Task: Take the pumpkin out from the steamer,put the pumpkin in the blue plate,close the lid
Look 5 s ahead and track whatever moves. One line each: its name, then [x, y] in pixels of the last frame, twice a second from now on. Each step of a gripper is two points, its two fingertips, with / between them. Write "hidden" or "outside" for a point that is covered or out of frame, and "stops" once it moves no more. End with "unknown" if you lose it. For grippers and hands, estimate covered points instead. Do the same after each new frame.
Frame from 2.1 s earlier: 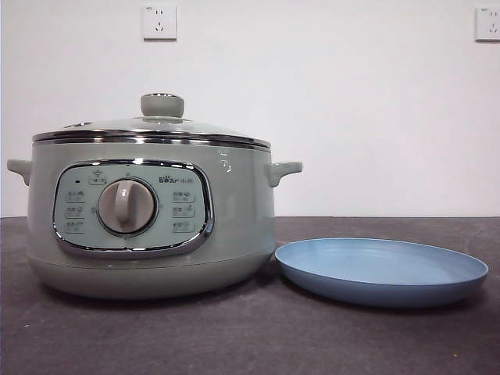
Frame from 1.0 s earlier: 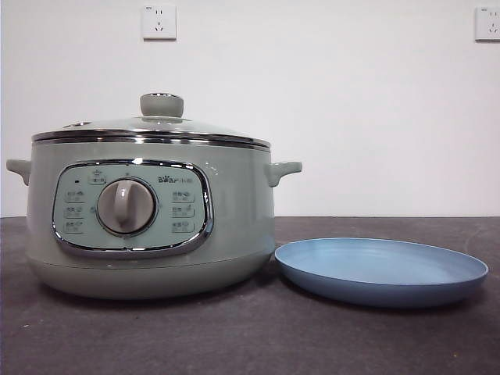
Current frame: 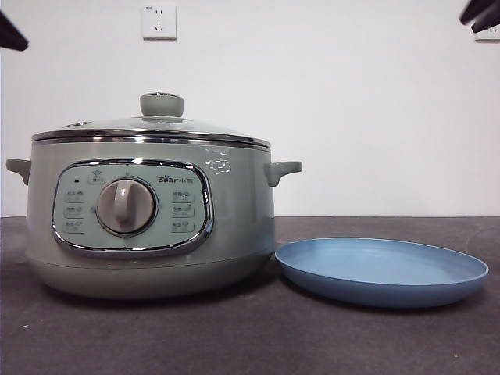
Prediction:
glass steamer lid with knob: [152, 127] [152, 127] [152, 127] [146, 102] [123, 21] hidden [37, 2] [43, 2] hidden [111, 0] [117, 0]
orange pumpkin: hidden hidden hidden hidden hidden hidden hidden [224, 113] [381, 146] [376, 227] [384, 248]
left gripper: [24, 49]/[27, 43] [85, 63]/[126, 27] [141, 117]/[193, 108] [150, 115]/[189, 111] outside outside outside outside outside outside outside
right gripper: [462, 21]/[473, 30] [440, 5]/[495, 43] [440, 6]/[495, 44] [428, 9]/[481, 47] [334, 24]/[386, 67] [162, 80]/[230, 119] [132, 167]/[206, 170] [192, 106]/[257, 104] [348, 144]/[414, 128] [341, 216]/[407, 208] [341, 211]/[411, 213]

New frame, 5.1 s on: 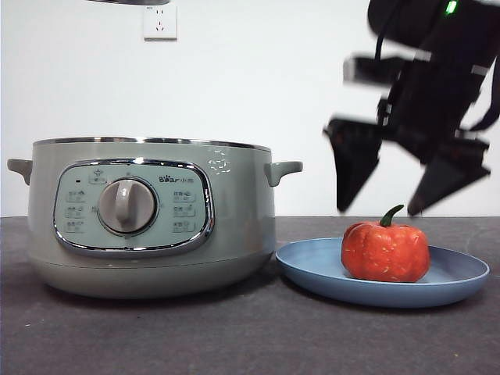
glass steamer lid with knob: [117, 0] [98, 56] [138, 119] [148, 122] [152, 124] stops
left gripper: outside [84, 35]/[127, 29] [135, 103]/[175, 97] [148, 110]/[188, 105] [151, 111]/[190, 107] [146, 115]/[193, 111] [106, 48]/[131, 38] outside outside outside outside
right gripper: [341, 211]/[411, 213] [361, 58]/[430, 78] [378, 34]/[448, 60] [379, 34]/[449, 59] [380, 36]/[451, 62] [383, 40]/[455, 66] [407, 34]/[442, 45] [494, 10]/[498, 17] [493, 14]/[498, 22] stops

